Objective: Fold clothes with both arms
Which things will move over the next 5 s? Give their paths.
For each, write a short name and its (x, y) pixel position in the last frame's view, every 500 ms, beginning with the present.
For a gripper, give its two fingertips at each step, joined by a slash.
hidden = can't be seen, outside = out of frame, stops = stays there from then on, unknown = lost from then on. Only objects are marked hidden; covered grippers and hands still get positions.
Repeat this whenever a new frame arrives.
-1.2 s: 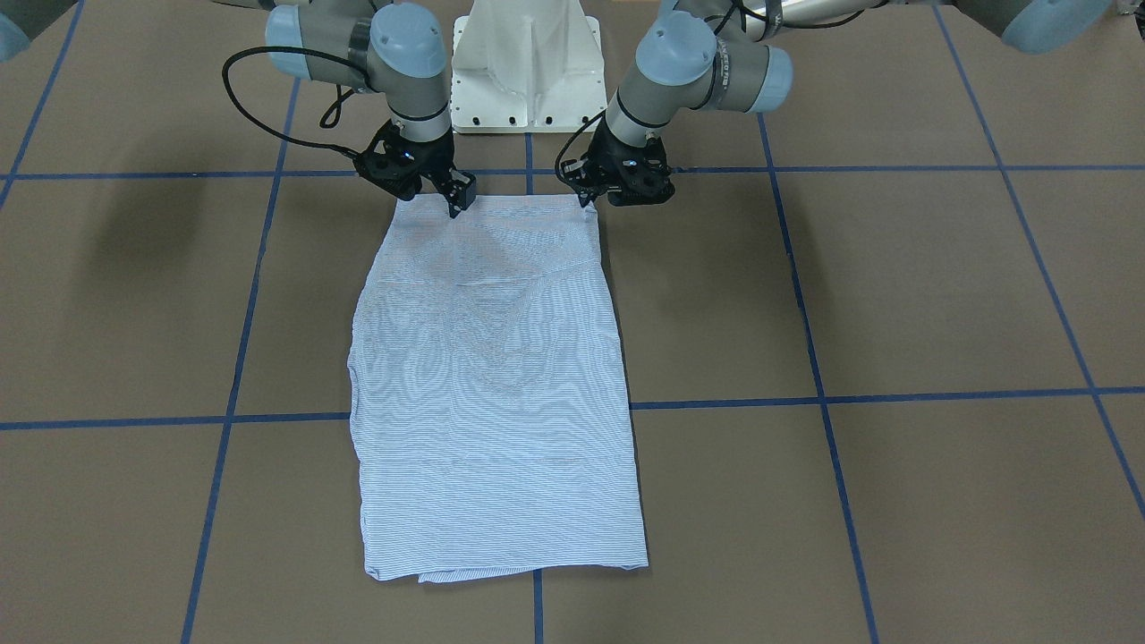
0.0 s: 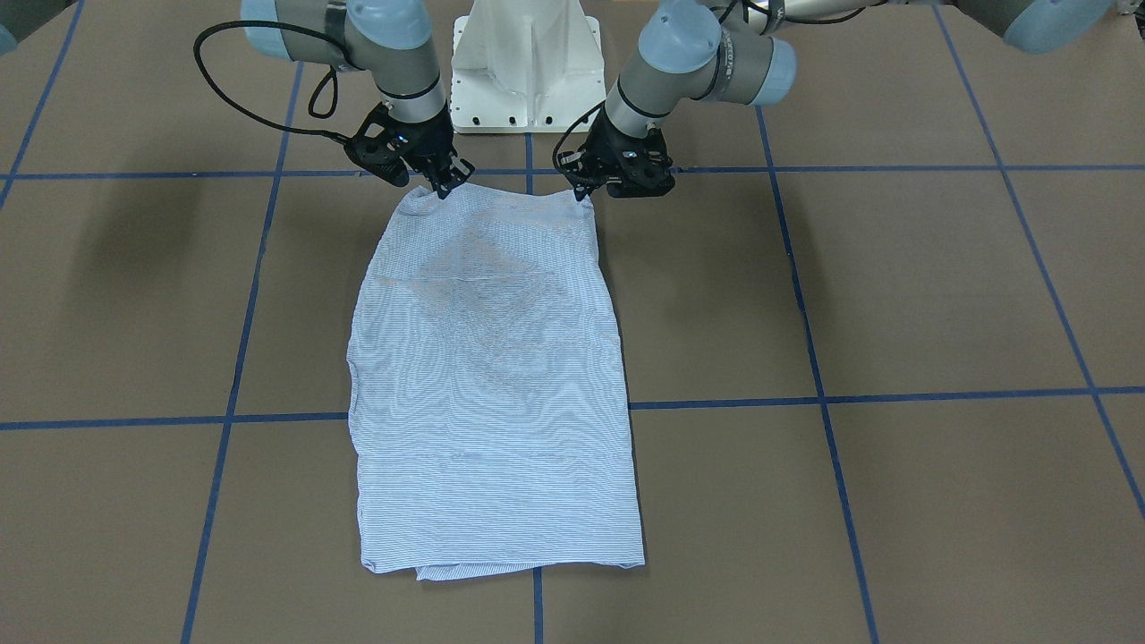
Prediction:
light blue striped garment: (494, 388) (503, 345) (511, 301) (520, 258) (526, 245) (532, 233) (536, 239) (538, 264) (541, 286) (542, 298) (541, 308)
robot's left gripper: (577, 198)/(576, 198) (568, 156)/(567, 156) (563, 113)/(563, 113) (590, 73)/(589, 73) (591, 33)/(590, 33) (602, 41)/(601, 41) (612, 94)/(611, 94) (633, 158)/(632, 158) (639, 219)/(639, 219) (646, 275)/(645, 275) (641, 321)/(641, 321)
robot's right gripper: (444, 194)/(444, 194) (445, 179)/(445, 178) (445, 123)/(444, 122) (435, 73)/(435, 73) (429, 39)/(428, 39) (439, 73)/(438, 73) (442, 114)/(441, 114) (442, 162)/(441, 161) (450, 198)/(449, 198) (457, 249)/(456, 249) (465, 306)/(464, 306)

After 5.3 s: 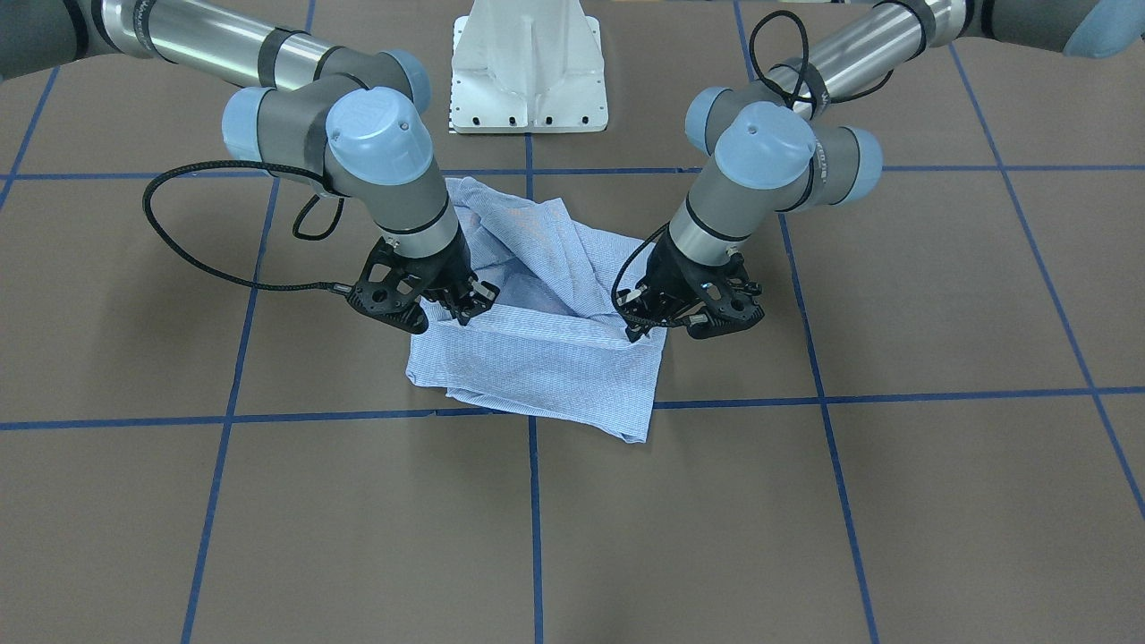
robot's left gripper: (631, 340)/(631, 340) (634, 354)/(634, 354) (628, 378)/(626, 378) (645, 382)/(606, 393) (635, 329)/(588, 335) (589, 264)/(581, 264) (593, 248)/(580, 249) (588, 226)/(557, 227) (576, 213)/(550, 213) stops
robot's right gripper: (465, 319)/(464, 319) (465, 341)/(464, 341) (461, 349)/(459, 349) (459, 374)/(422, 355) (472, 373)/(415, 346) (480, 363)/(421, 337) (482, 357)/(423, 332) (482, 357)/(424, 332) (479, 358)/(421, 333) (464, 353)/(405, 329) (429, 351)/(367, 333)

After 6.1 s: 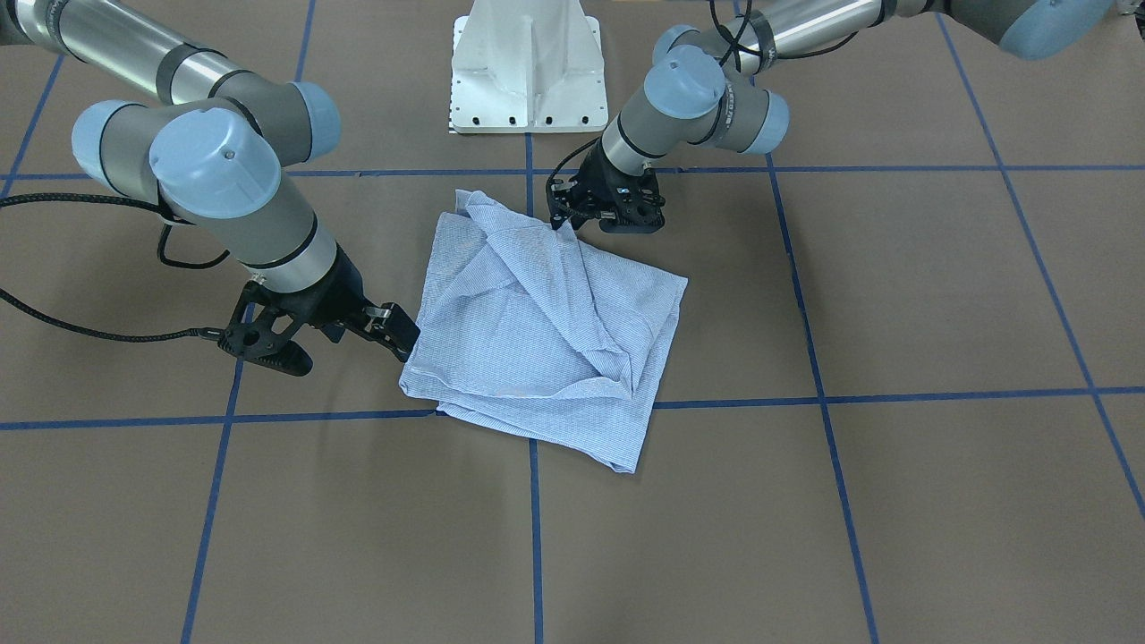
robot's left gripper: (569, 227)/(550, 227) (558, 224)/(557, 224) (552, 211)/(552, 211) (526, 203)/(525, 202) (477, 258)/(477, 258) (438, 309)/(438, 309) (426, 338)/(426, 338) (424, 363)/(424, 363) (456, 382)/(406, 376) (515, 413)/(457, 410) (672, 419)/(614, 415)
robot's right gripper: (406, 355)/(343, 338) (403, 355)/(342, 337) (374, 357)/(312, 340) (327, 351)/(263, 339) (278, 338)/(212, 331) (265, 342)/(197, 336) (259, 346)/(191, 340) (257, 349)/(188, 342) (256, 350)/(188, 343) (246, 341)/(176, 336) (148, 324)/(72, 325)

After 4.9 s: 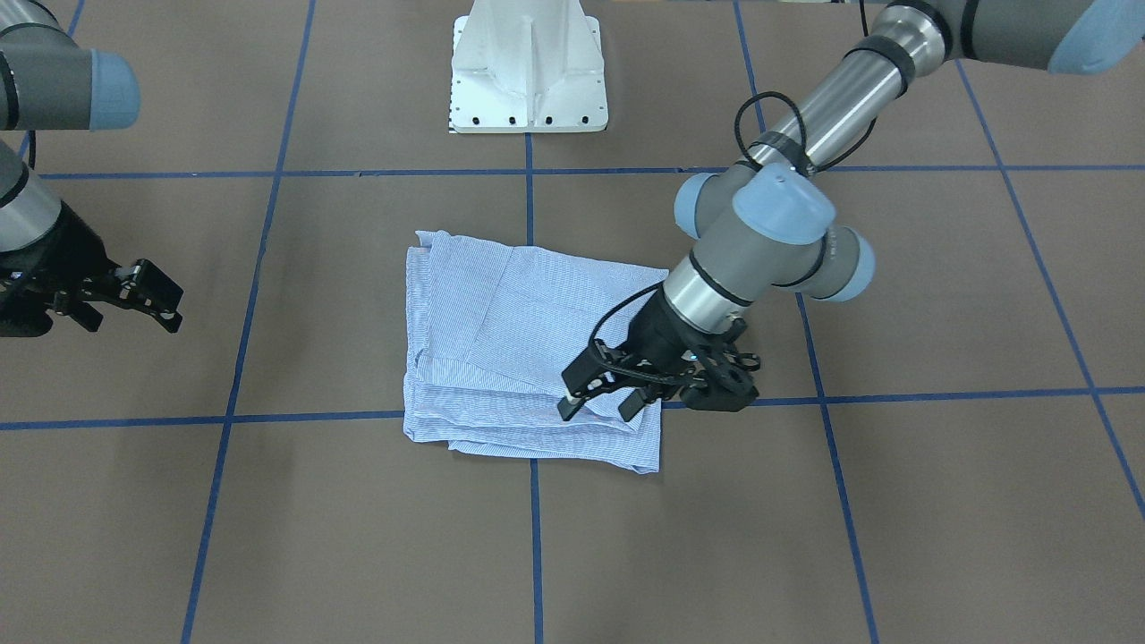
robot's left gripper: (619, 420)/(563, 417) (824, 390)/(752, 380) (1060, 345)/(974, 337) outside/(1131, 310) outside outside outside outside stops
robot's right gripper: (179, 327)/(105, 326) (83, 321)/(1, 325) (10, 311)/outside outside outside outside outside outside outside outside outside

